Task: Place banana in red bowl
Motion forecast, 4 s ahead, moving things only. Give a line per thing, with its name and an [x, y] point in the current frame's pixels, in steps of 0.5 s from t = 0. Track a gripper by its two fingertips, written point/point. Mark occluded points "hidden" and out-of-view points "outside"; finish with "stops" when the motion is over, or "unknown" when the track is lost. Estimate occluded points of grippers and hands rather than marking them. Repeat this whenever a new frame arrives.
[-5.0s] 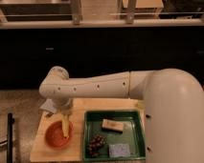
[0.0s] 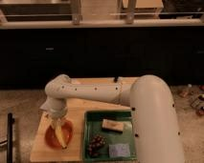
robot gripper: [54, 129]/[62, 126] [54, 129]/[62, 126] [54, 128]/[61, 126] [54, 128]/[61, 125] [54, 128]/[61, 125] [53, 128]/[61, 125] [51, 128]/[64, 124] [45, 128]/[70, 120] [43, 127]/[71, 116]

